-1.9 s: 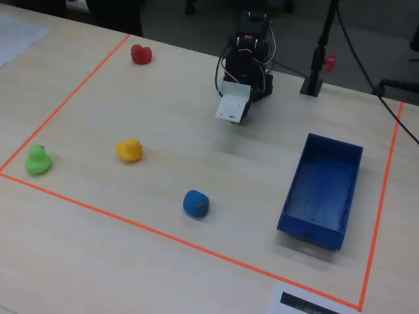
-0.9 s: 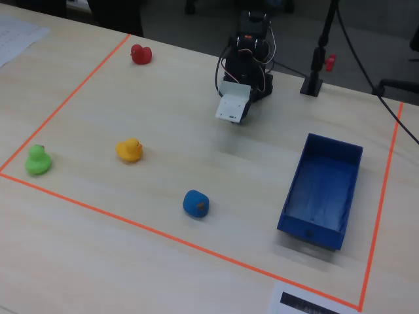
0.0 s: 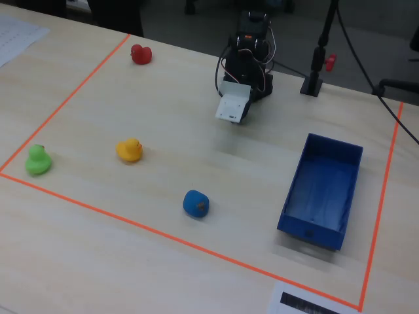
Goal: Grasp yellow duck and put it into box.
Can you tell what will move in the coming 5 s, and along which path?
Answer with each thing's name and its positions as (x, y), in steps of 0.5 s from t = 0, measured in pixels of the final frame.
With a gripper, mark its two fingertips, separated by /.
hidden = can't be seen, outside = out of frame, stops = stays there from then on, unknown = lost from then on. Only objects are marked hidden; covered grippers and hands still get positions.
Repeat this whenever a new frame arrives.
yellow rubber duck: (130, 150) (130, 150) (130, 150) (130, 150) (130, 150) (130, 150) (130, 150) (130, 150) (130, 150) (132, 150) (151, 132)
gripper: (234, 124)/(234, 124) (234, 124)/(234, 124) (231, 123)/(231, 123) (224, 126)/(224, 126) (216, 101)/(216, 101) (148, 97)/(163, 110) (144, 121)/(159, 136) (113, 135)/(126, 152) (113, 139)/(124, 156) (129, 145)/(142, 160) (128, 142)/(130, 144)

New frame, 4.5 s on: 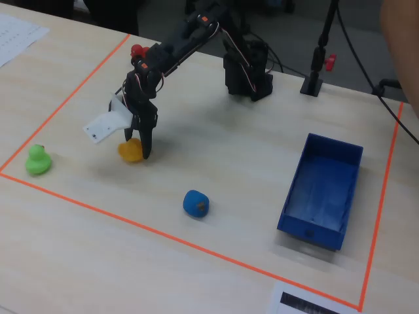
yellow rubber duck: (132, 150) (151, 132) (170, 113) (235, 94) (302, 101) (337, 146) (332, 156) (328, 167) (325, 173) stops
gripper: (129, 145)/(142, 160) (128, 142)/(130, 144) (145, 119)/(147, 122) (236, 94)/(240, 95) (294, 101)/(299, 101) (332, 144)/(337, 143) (326, 171)/(331, 171) (320, 168)/(344, 168) (278, 129)/(278, 129) (232, 122)/(232, 122) (235, 124)/(235, 124)

